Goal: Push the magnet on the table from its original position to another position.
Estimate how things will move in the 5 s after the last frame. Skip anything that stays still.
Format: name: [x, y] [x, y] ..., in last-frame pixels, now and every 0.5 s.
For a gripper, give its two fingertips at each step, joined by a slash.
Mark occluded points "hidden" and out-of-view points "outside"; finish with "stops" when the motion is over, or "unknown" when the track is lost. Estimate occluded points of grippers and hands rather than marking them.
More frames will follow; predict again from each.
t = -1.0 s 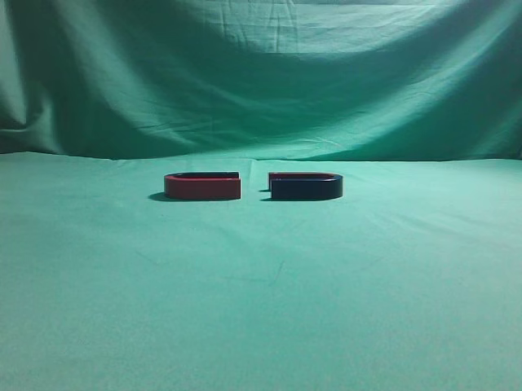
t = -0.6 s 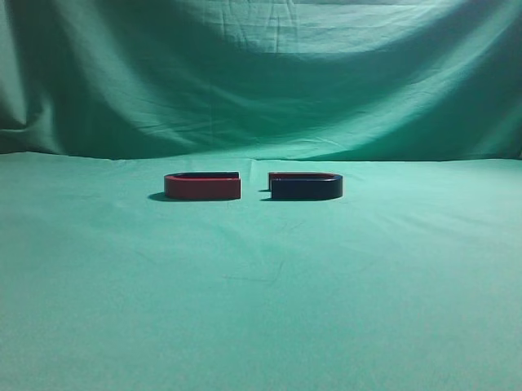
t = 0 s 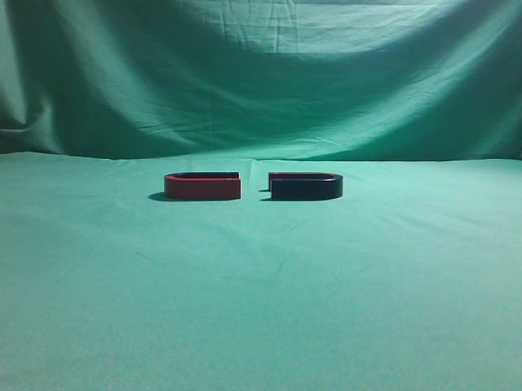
red and blue horseshoe magnet: [306, 186] [306, 186] [306, 186] [306, 186] [306, 186] [306, 186] [306, 186] [293, 185] [275, 185] stops
robot's right gripper: outside outside outside outside [418, 89]/[418, 89] [365, 158]/[365, 158] [357, 188]/[357, 188] [342, 186]/[342, 186] [318, 180]/[318, 180] [328, 135]/[328, 135] outside

